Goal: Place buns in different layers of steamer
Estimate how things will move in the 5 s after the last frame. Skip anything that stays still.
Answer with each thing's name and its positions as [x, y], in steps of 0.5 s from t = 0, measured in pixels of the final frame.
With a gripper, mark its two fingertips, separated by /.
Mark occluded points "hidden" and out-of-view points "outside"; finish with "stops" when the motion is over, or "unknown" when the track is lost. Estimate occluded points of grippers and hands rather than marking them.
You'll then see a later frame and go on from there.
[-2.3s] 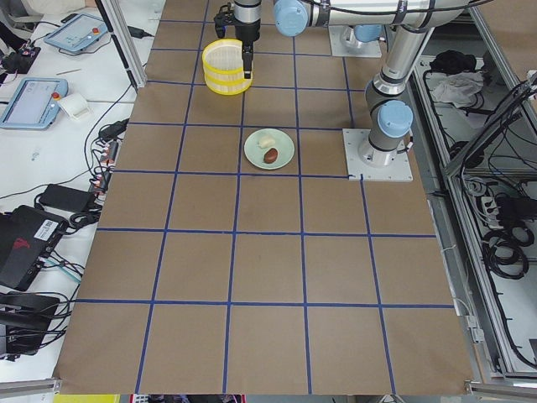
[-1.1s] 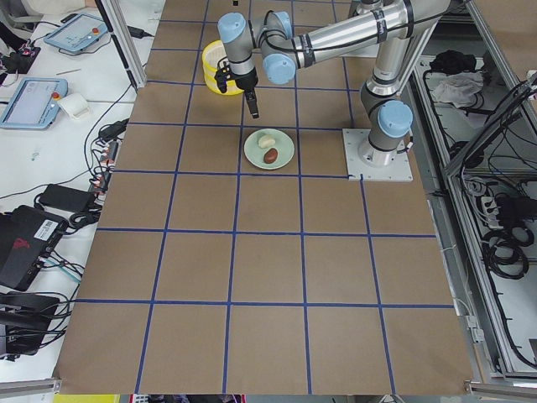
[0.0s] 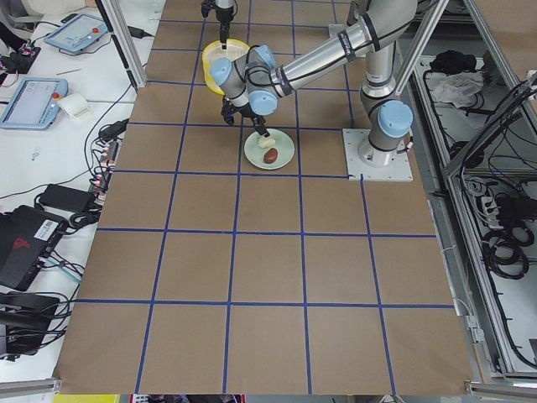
white bun: [267, 141] [267, 141] [267, 141] [267, 141] [260, 133] [245, 115] [230, 96] [222, 78] [222, 65] [219, 70] [219, 73]
yellow steamer layer: [227, 61] [227, 61] [225, 59] [223, 56] [224, 42] [229, 15] [233, 0] stops
robot's left gripper: [268, 136]/[264, 123] [266, 142]/[263, 129] [268, 144]/[265, 132] [269, 144]/[266, 134] [266, 141]/[265, 138] [251, 123]/[250, 120] [231, 95]/[230, 93] [220, 78]/[220, 77] [223, 62]/[223, 60] [220, 65]/[220, 63] [219, 72]/[219, 66]
robot's right gripper: [225, 49]/[228, 38] [225, 50]/[227, 41] [225, 48]/[226, 45] [225, 44]/[225, 43] [228, 23]/[228, 22] outside outside stops

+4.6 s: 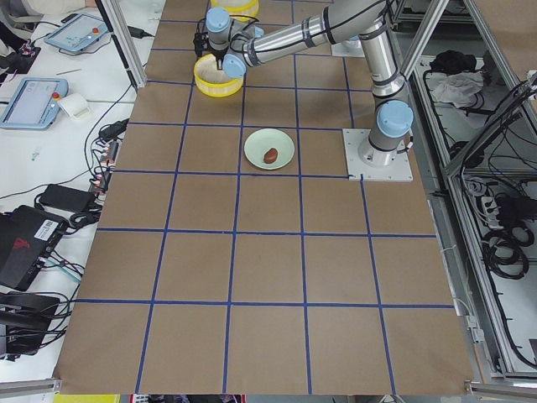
yellow steamer layer: [234, 3] [234, 2] [234, 1] [233, 0] [229, 0] [221, 19] [213, 39] [213, 53] [215, 57] [216, 59] [217, 61]
robot's left gripper: [220, 67]/[220, 63] [219, 73]/[219, 65] [218, 73]/[216, 57] [222, 86]/[222, 70] [229, 110]/[227, 95] [246, 143]/[239, 127] [266, 148]/[255, 136] [272, 152]/[261, 141] [273, 155]/[262, 145] [275, 157]/[263, 147] [274, 156]/[266, 149]
robot's right gripper: outside outside outside outside outside [224, 8]/[224, 7] [221, 30]/[221, 29] [224, 42]/[225, 41] [226, 44]/[226, 43] stops

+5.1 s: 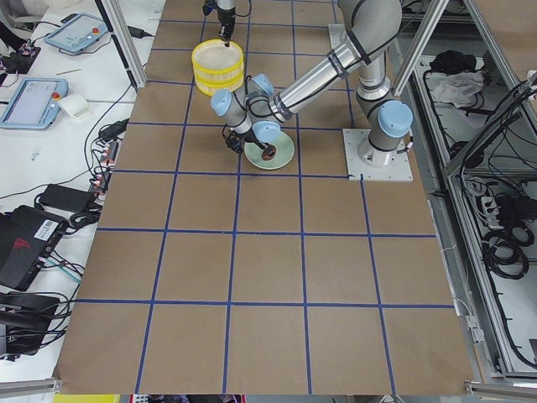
brown bun: [268, 153] [258, 144] [248, 134] [242, 127] [239, 120] [234, 104] [227, 76] [220, 52] stops
robot's left gripper: [273, 155]/[267, 149] [262, 146]/[261, 145] [249, 134]/[247, 133] [245, 127]/[244, 126] [241, 119]/[240, 117] [234, 111]/[233, 110] [223, 74]/[222, 72] [221, 48]/[221, 46] [219, 50]/[219, 48] [220, 51]/[218, 43] [222, 52]/[217, 33]
robot's right gripper: [228, 47]/[229, 46] [228, 47]/[228, 46] [227, 47]/[228, 46] [227, 47]/[228, 46] [227, 47]/[228, 45] [223, 32]/[225, 27] outside outside stops

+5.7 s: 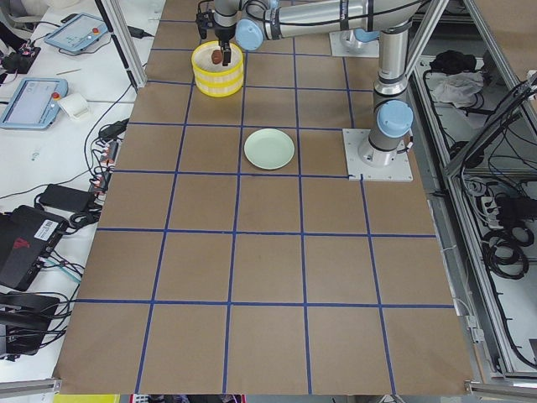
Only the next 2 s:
robot's left gripper: [226, 68]/[223, 49] [240, 70]/[236, 52] [256, 65]/[252, 49] [262, 66]/[260, 50] [261, 65]/[259, 50]

